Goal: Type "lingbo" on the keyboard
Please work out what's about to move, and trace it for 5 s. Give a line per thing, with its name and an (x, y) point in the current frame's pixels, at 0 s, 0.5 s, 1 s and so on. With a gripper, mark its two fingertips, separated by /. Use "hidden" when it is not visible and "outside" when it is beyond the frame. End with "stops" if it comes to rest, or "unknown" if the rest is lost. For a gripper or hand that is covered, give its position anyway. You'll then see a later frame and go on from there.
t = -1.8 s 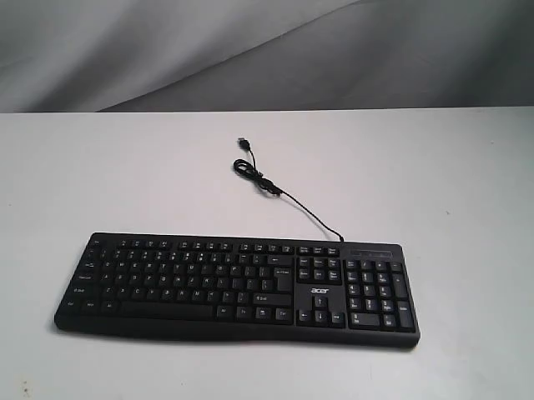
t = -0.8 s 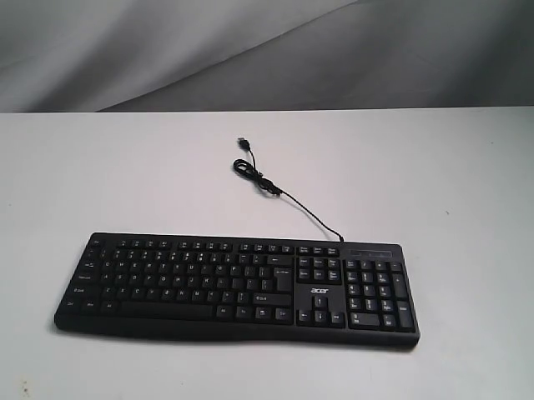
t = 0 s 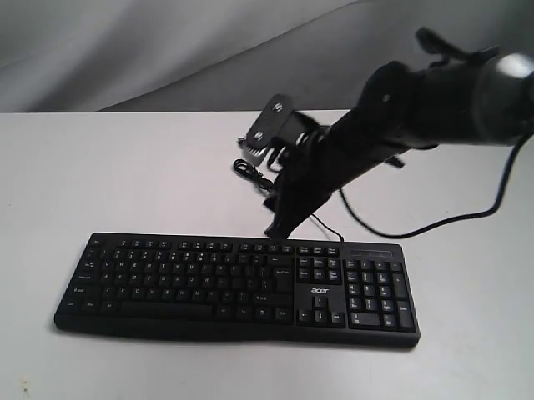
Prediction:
robot's right gripper: (266, 210)/(266, 210) (214, 251)/(214, 251) (208, 280)/(208, 280) (213, 277)/(213, 277) (215, 280)/(215, 280) (214, 277)/(214, 277) (196, 264)/(196, 264) (197, 267)/(197, 267) (183, 265)/(183, 265) (173, 288)/(173, 288) (173, 288)/(173, 288)

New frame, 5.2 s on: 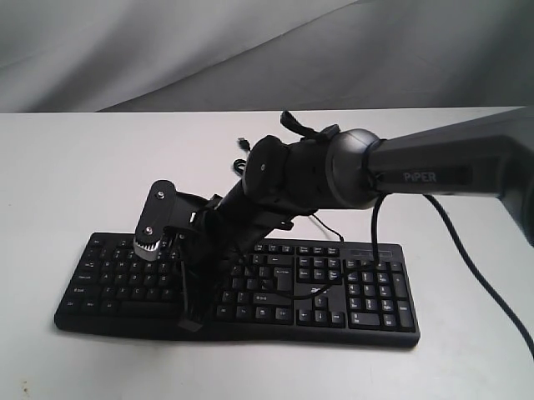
robot's right gripper: (172, 288)/(172, 288) (171, 291)/(171, 291) (174, 298)/(174, 298) (155, 278)/(155, 278) (156, 278)/(156, 278) (155, 277)/(155, 277) (156, 280)/(156, 280) (153, 278)/(153, 278) (160, 290)/(160, 290) (159, 287)/(159, 287) (160, 292)/(160, 292)

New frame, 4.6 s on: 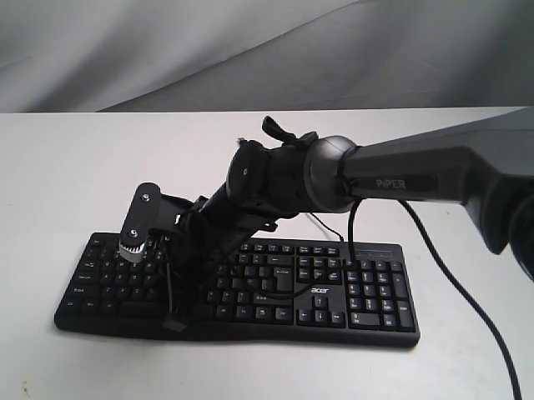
robot's right gripper: (159, 287)/(159, 287) (160, 285)/(160, 285) (203, 260)/(203, 260) (207, 265)/(207, 265) (211, 265)/(211, 265) (214, 269)/(214, 269) (213, 267)/(213, 267) (189, 125)/(189, 125) outside outside outside

